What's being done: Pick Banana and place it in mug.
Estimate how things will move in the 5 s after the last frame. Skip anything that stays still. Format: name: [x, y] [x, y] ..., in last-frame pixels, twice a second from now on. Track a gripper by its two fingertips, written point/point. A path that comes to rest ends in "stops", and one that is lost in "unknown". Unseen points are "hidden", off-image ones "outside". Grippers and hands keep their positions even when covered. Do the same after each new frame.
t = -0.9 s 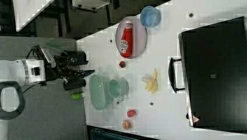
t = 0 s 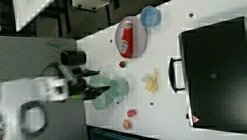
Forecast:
peeled toy banana: [151, 82] [151, 82] [152, 83] [153, 85] [150, 84] [140, 84] [121, 89] [103, 94] [93, 97] [102, 94] [111, 90]
robot gripper: [110, 87]/[100, 72] [137, 88]/[130, 82] [154, 88]/[150, 86] [157, 83]/[154, 83] [154, 81]/[152, 80] [144, 81]/[142, 81] [126, 87]/[124, 86] [107, 93]/[105, 92] [96, 96]/[93, 94] [101, 94]/[96, 90] [106, 92]/[98, 85]

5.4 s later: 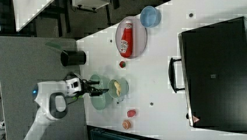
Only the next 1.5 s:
robot gripper: [109, 90]/[100, 82] [102, 93]/[92, 82] [94, 95]/[83, 81] [88, 97]/[76, 80]

